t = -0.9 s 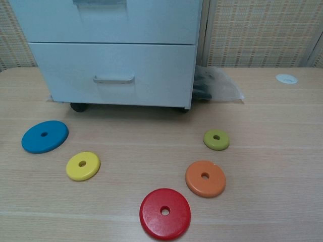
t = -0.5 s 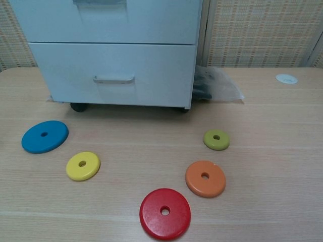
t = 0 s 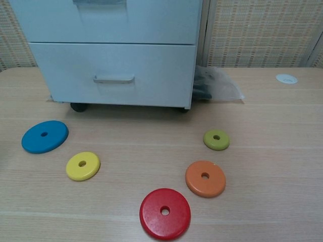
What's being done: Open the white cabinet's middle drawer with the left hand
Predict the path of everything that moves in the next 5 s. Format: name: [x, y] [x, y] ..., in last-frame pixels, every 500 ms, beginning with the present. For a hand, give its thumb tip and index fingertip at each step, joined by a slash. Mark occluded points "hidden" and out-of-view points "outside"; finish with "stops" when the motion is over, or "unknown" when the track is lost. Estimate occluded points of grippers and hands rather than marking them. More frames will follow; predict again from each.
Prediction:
white cabinet's middle drawer: [109, 15] [109, 15] [109, 15] [109, 15] [109, 15] [109, 15] [106, 18] [102, 21] [98, 25] [94, 29] [91, 33]
left robot hand: outside outside [21, 18]/[62, 5] [46, 7]/[84, 0] [57, 1]/[91, 0] [61, 5]/[94, 0] [64, 7]/[93, 3] [57, 9]/[91, 7] [47, 14]/[86, 12] [35, 19]/[79, 17] [22, 22]/[73, 21]

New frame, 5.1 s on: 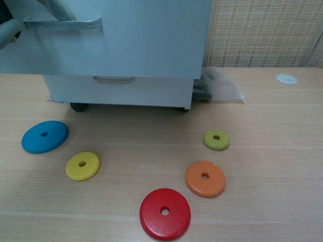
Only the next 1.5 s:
left robot hand: [20, 22]/[72, 22] [4, 27]/[65, 26] [0, 21]/[46, 14] outside

